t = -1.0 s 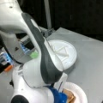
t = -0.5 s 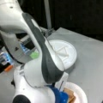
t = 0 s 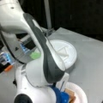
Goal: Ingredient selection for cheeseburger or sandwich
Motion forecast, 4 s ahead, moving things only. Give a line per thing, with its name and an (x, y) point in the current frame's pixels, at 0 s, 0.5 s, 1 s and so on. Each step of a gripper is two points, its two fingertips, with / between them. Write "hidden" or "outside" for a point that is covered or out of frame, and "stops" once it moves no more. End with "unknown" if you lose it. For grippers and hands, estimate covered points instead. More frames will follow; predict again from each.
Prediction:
brown bread slice: (68, 94) (69, 95) (69, 94) (73, 89) (74, 87) stops
robot gripper: (65, 89)/(63, 92) (65, 90)/(63, 93) (65, 89)/(63, 93) (66, 87)/(61, 95) (66, 85)/(59, 96) (65, 84)/(58, 96) (64, 78)/(57, 92) (64, 80)/(61, 86) (65, 84)/(67, 80)

